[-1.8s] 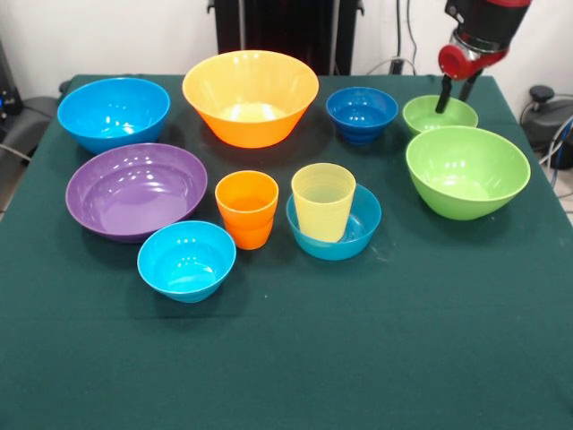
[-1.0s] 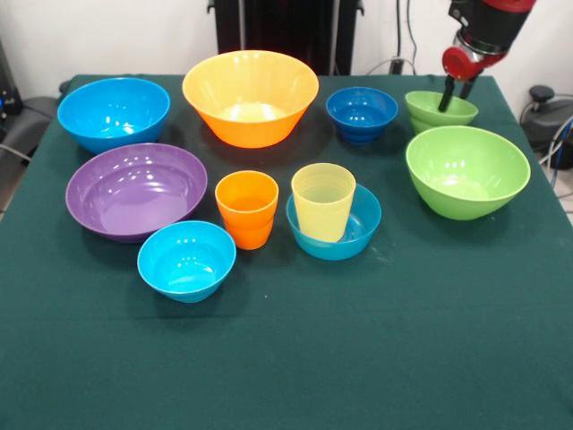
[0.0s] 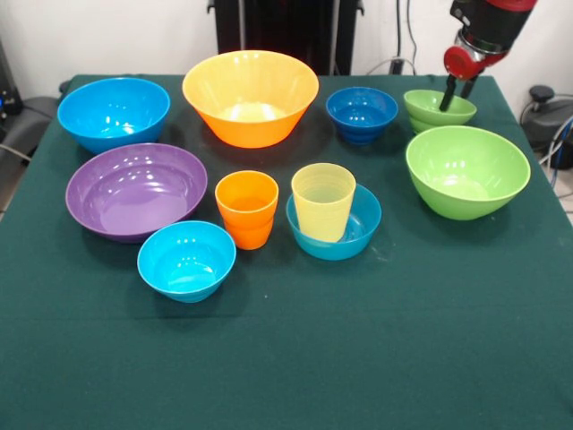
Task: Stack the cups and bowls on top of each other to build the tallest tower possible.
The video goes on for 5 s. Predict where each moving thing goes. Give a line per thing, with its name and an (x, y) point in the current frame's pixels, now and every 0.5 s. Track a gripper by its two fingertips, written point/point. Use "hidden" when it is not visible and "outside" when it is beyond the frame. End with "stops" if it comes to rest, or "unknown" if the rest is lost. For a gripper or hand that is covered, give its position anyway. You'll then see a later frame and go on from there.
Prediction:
small green bowl: (439, 114) (439, 114) (441, 112) (437, 111) (436, 111) (434, 110) (437, 99) (446, 84) (457, 58) (467, 53) (472, 72)
gripper: (465, 98)/(449, 107) (464, 98)/(448, 107) (462, 99)/(450, 106) (459, 103)/(457, 104) (459, 103)/(457, 104) (462, 96)/(462, 96) (466, 81)/(466, 81) (477, 66)/(477, 66) (489, 38)/(489, 38) (499, 30)/(499, 30) (506, 59)/(506, 59)

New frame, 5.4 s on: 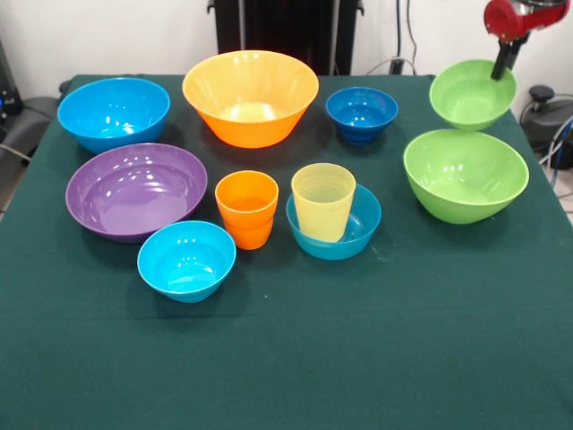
small green bowl: (473, 95) (463, 110) (466, 112) (477, 111) (494, 121) (486, 141) (459, 153) (458, 143) (481, 155) (468, 183) (438, 198)
gripper: (505, 77)/(505, 77) (494, 96)/(494, 96) (495, 95)/(495, 95) (512, 94)/(512, 94) (529, 105)/(529, 105) (523, 123)/(523, 123) (495, 137)/(495, 137) (496, 125)/(496, 125) (523, 135)/(523, 135) (514, 165)/(514, 165) (478, 179)/(478, 179)

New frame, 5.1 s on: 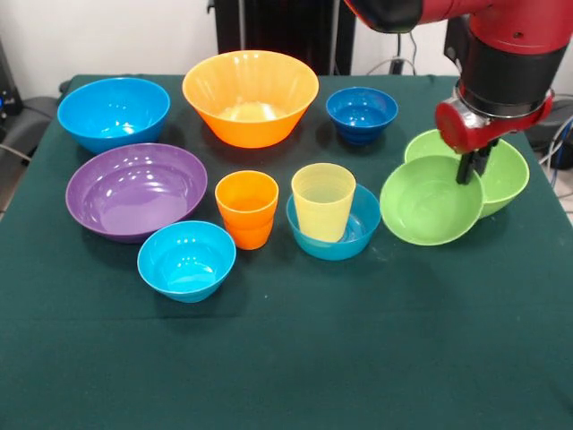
small green bowl: (432, 200) (411, 170) (393, 157) (374, 162) (377, 162) (370, 160) (343, 155) (330, 149) (333, 147) (336, 148) (338, 149)
gripper: (476, 179)/(476, 179) (457, 156)/(457, 156) (440, 138)/(440, 138) (421, 144)/(421, 144) (424, 143)/(424, 143) (419, 141)/(419, 141) (387, 137)/(387, 137) (375, 130)/(375, 130) (377, 129)/(377, 129) (379, 130)/(379, 130) (381, 130)/(381, 130)

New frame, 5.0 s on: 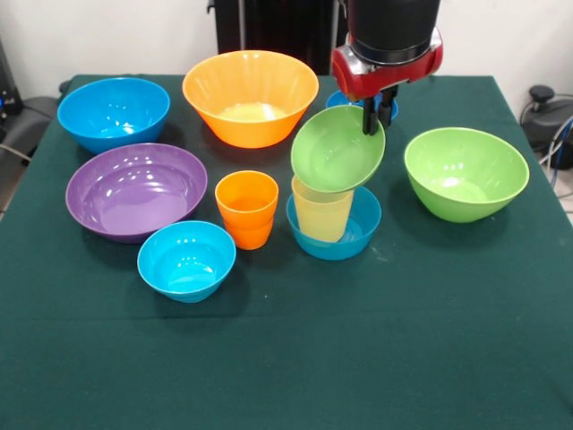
small green bowl: (338, 149) (345, 150) (353, 160) (347, 165) (344, 167) (346, 170) (348, 177) (349, 180) (351, 182) (366, 193) (372, 197)
yellow cup: (323, 204) (323, 204) (334, 204) (337, 204) (336, 205) (337, 206) (338, 207) (338, 208) (339, 208) (336, 207) (335, 206)
gripper: (381, 130)/(381, 130) (386, 130)/(386, 130) (395, 141)/(395, 141) (393, 151)/(393, 151) (389, 154)/(389, 154) (392, 156)/(392, 156) (393, 160)/(393, 160) (393, 162)/(393, 162) (394, 163)/(394, 163) (410, 158)/(378, 171) (409, 161)/(378, 174)

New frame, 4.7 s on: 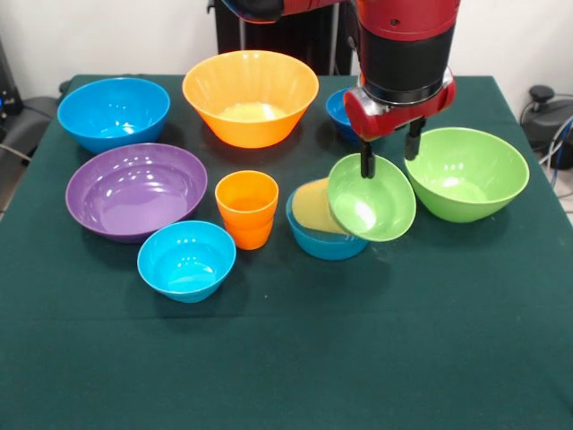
gripper: (410, 160)/(379, 173) (407, 161)/(376, 174) (406, 161)/(375, 174) (412, 159)/(382, 173) (453, 150)/(426, 165) (457, 149)/(431, 164) (450, 154)/(425, 170) (443, 153)/(417, 169) (433, 136)/(406, 150) (432, 132)/(404, 146) (431, 138)/(405, 153)

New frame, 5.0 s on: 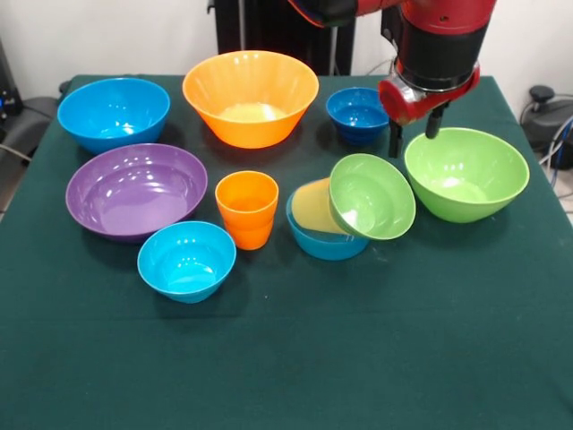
small green bowl: (372, 196) (372, 196) (372, 198) (372, 197) (370, 198) (364, 208) (377, 251) (404, 312) (397, 316) stops
gripper: (431, 139)/(405, 153) (429, 145)/(403, 160) (419, 154)/(392, 168) (418, 156)/(391, 171) (418, 157)/(392, 171) (425, 175)/(397, 190) (445, 202)/(418, 220) (454, 231)/(428, 251) (440, 241)/(415, 262) (430, 198)/(406, 220) (441, 146)/(421, 167)

